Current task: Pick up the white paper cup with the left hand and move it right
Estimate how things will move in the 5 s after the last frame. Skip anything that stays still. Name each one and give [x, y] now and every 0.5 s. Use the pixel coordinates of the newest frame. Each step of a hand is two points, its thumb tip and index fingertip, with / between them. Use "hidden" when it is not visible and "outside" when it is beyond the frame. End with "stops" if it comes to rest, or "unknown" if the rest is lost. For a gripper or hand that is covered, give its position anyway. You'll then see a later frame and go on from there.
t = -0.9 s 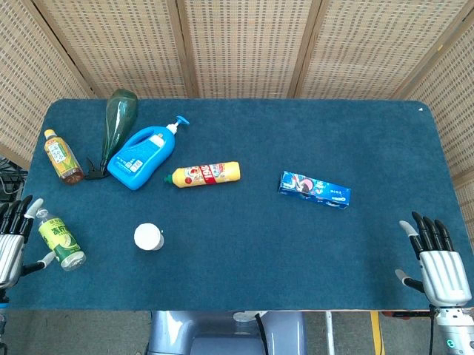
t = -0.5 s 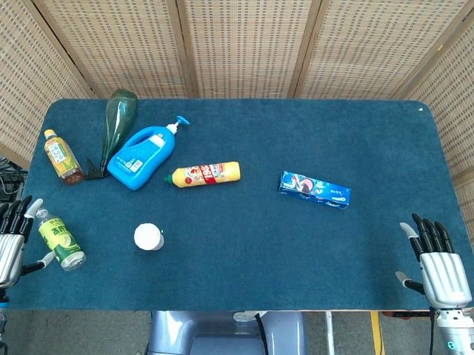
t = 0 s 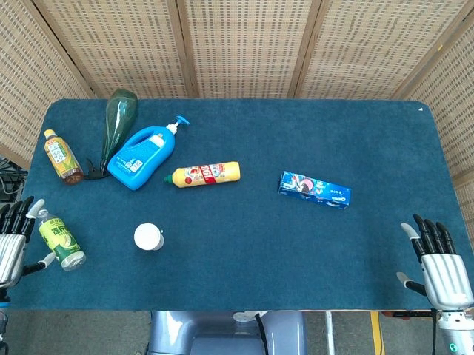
white paper cup: [149, 237] [149, 237] [149, 237] [149, 237] [149, 237] [153, 237] [161, 232] [159, 234] [158, 237] [158, 242] [159, 243]
left robot hand: [54, 254]/[43, 200] [67, 253]/[60, 199] [100, 250]/[107, 199] [126, 249]/[142, 204] [139, 251]/[156, 212] [148, 249]/[158, 223] [158, 245]/[164, 217] [157, 245]/[164, 209] [157, 249]/[166, 210] [158, 254]/[170, 223] [161, 255]/[171, 229]
right robot hand: [398, 274]/[402, 225] [398, 276]/[402, 226] [399, 277]/[403, 227] [401, 276]/[407, 226] [404, 276]/[411, 226] stops

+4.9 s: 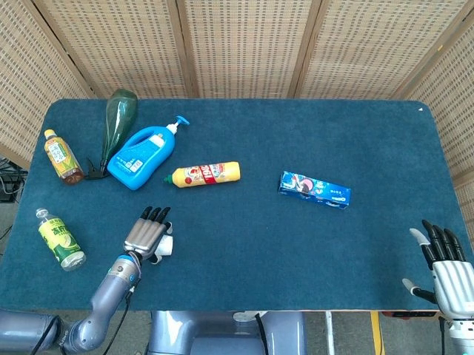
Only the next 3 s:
white paper cup: [158, 244] [163, 238] [175, 225] [178, 229] [169, 235] [164, 234] [164, 234]
left robot hand: [160, 257]/[170, 231] [166, 250]/[173, 226] [180, 235]/[182, 211] [182, 239]/[184, 216] [167, 246]/[171, 220] [156, 246]/[157, 200] [99, 240]/[96, 195]

